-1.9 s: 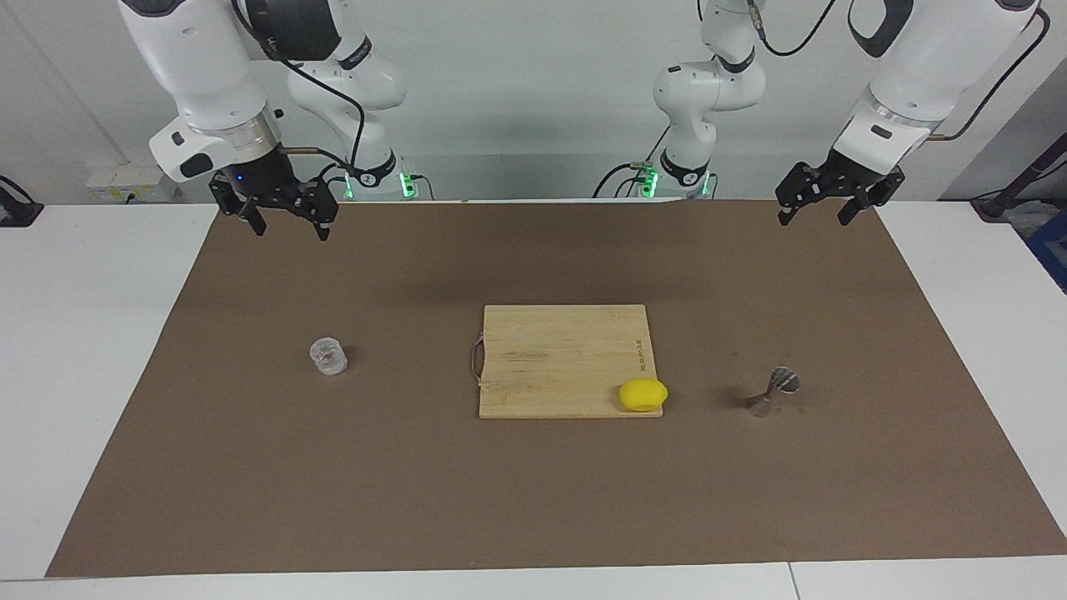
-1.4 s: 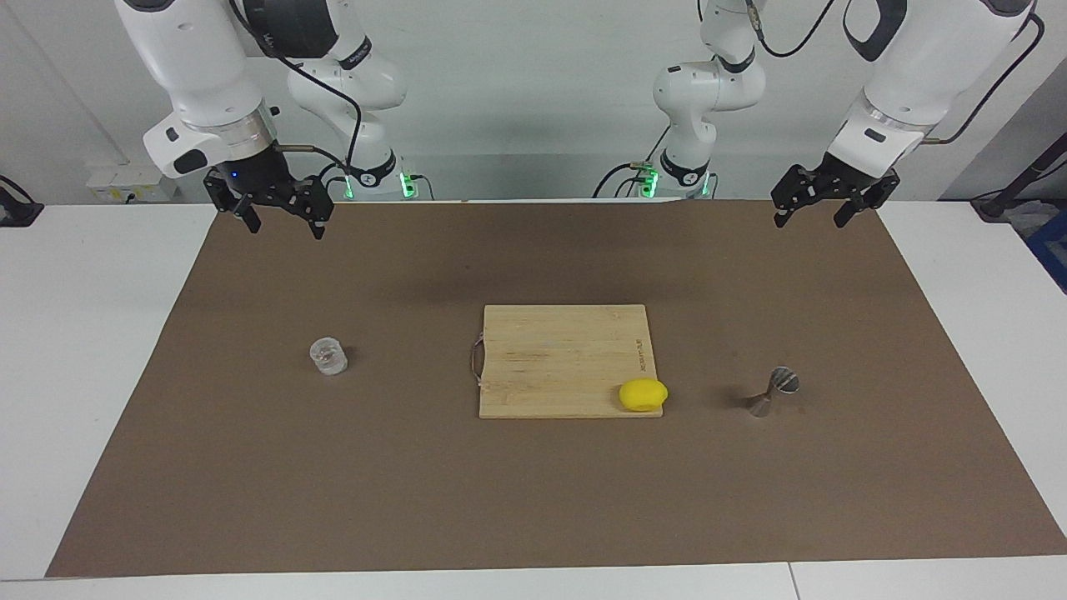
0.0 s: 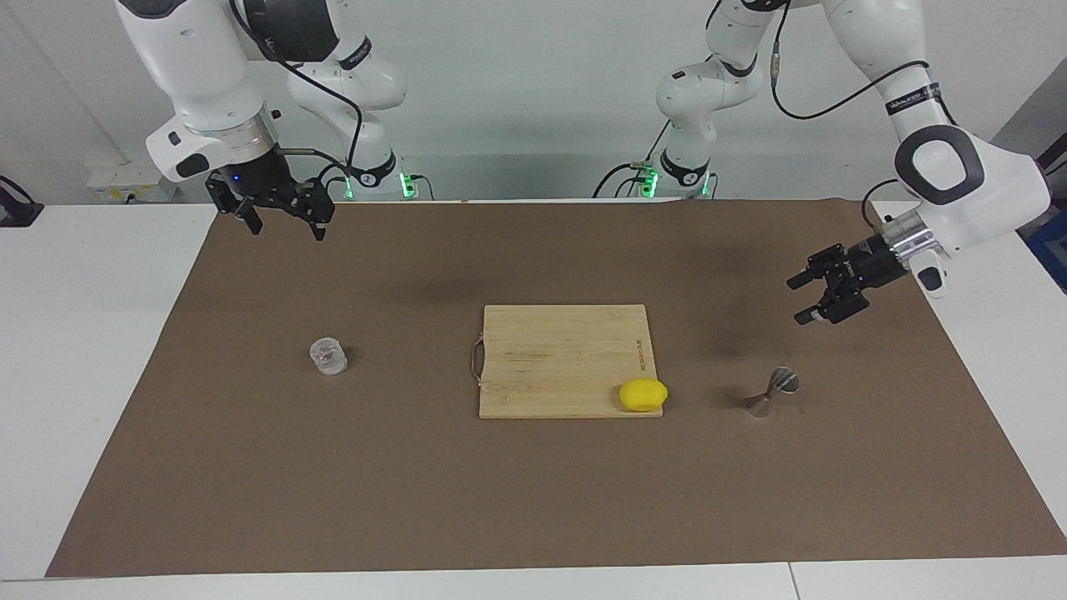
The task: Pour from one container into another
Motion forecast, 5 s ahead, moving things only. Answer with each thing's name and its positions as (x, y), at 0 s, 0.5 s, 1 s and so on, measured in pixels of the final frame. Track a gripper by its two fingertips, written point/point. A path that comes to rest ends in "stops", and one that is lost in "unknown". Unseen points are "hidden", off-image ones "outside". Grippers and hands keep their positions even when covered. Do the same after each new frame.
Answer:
metal jigger: (774, 392) (774, 392) (774, 392) (774, 392) (774, 392) (773, 392) (767, 391) (696, 380) (547, 349) (517, 349) (517, 364)
robot's left gripper: (801, 320)/(792, 288) (812, 363)/(779, 324) (810, 379)/(772, 342) (813, 387)/(771, 351) (809, 394)/(766, 360) (801, 393)/(769, 368) (794, 391)/(771, 373) (721, 378)/(701, 355) (550, 346)/(538, 322) (523, 350)/(511, 327) (526, 368)/(512, 345)
robot's right gripper: (260, 230)/(319, 236) (260, 230)/(319, 236) (260, 230)/(319, 236) (261, 229)/(320, 235) (262, 231)/(316, 238) (271, 235)/(313, 256) (273, 261)/(300, 291) (288, 302)/(299, 339) (286, 318)/(287, 358) (303, 329)/(300, 369) (304, 338)/(300, 377)

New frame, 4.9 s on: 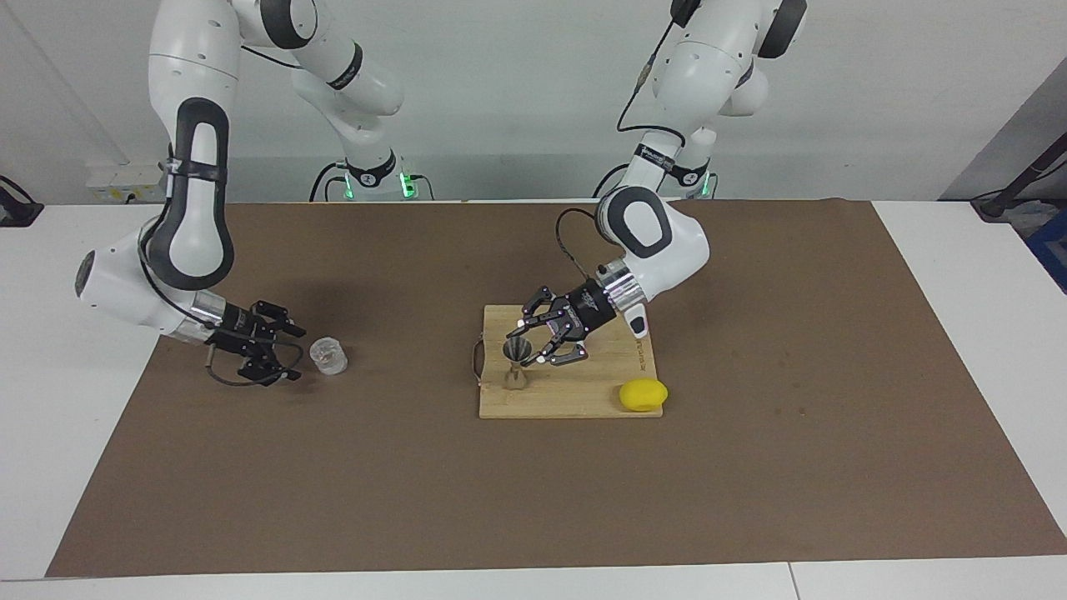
small clear glass: (328, 355) (328, 355) (328, 355) (328, 355) (321, 359) (341, 365) (391, 374) (437, 370) (472, 362) (488, 360) (497, 359)
robot's left gripper: (525, 366)/(512, 343) (528, 372)/(515, 349) (529, 374)/(515, 351) (541, 378)/(515, 334) (562, 349)/(540, 308) (640, 364)/(622, 330) (706, 365)/(708, 337) (737, 339)/(772, 319) (763, 274)/(815, 273) (780, 220)/(835, 220) (777, 222)/(832, 224)
robot's right gripper: (303, 337)/(299, 376) (322, 337)/(319, 374) (335, 342)/(330, 379) (336, 345)/(331, 380) (330, 357)/(325, 378) (348, 360)/(339, 384) (398, 371)/(387, 396) (446, 368)/(439, 392) (466, 363)/(464, 388) (476, 360)/(478, 385) (488, 358)/(492, 382)

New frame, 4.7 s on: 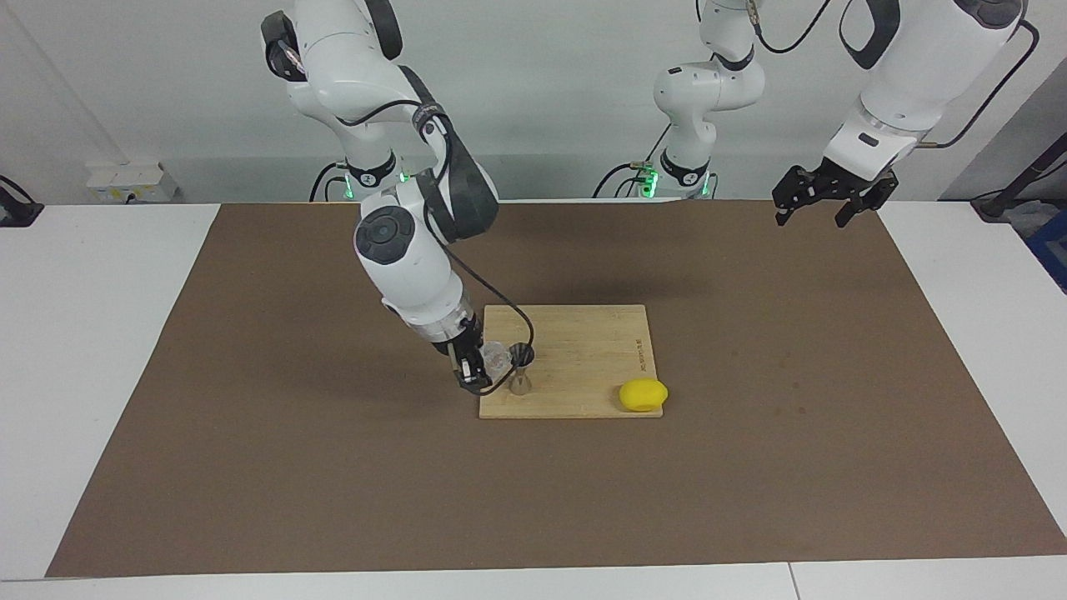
small clear glass: (495, 360) (498, 358) (492, 358) (490, 361) (491, 362) (490, 362) (491, 362) (492, 361) (492, 360) (476, 365) (436, 368)
robot's right gripper: (482, 359)/(485, 384) (488, 356)/(493, 380) (482, 358)/(489, 381) (484, 357)/(493, 380) (487, 356)/(497, 378) (483, 359)/(492, 381) (485, 358)/(496, 379) (483, 359)/(493, 381) (483, 359)/(490, 382) (478, 361)/(482, 386) (430, 369)/(429, 393)

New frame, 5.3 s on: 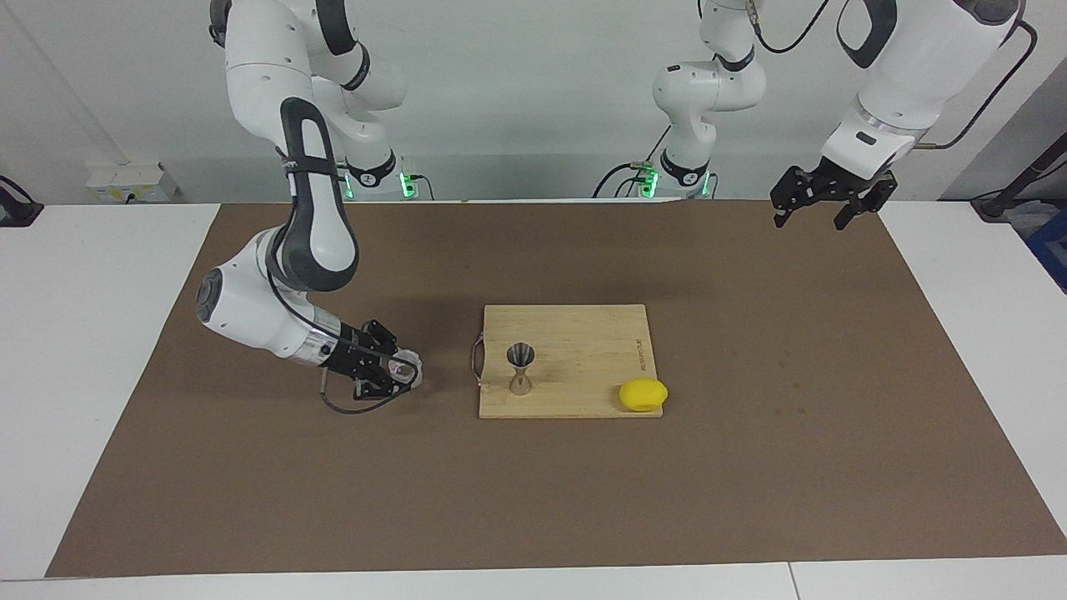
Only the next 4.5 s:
small clear glass: (405, 368) (371, 370) (355, 367) stops
robot's right gripper: (409, 365)/(408, 389) (375, 365)/(371, 389) (363, 364)/(357, 387) (341, 353)/(333, 393) (307, 347)/(306, 384) (303, 342)/(332, 364) (319, 325)/(364, 339) (268, 267)/(321, 278) (219, 232)/(274, 245) (240, 235)/(297, 244)

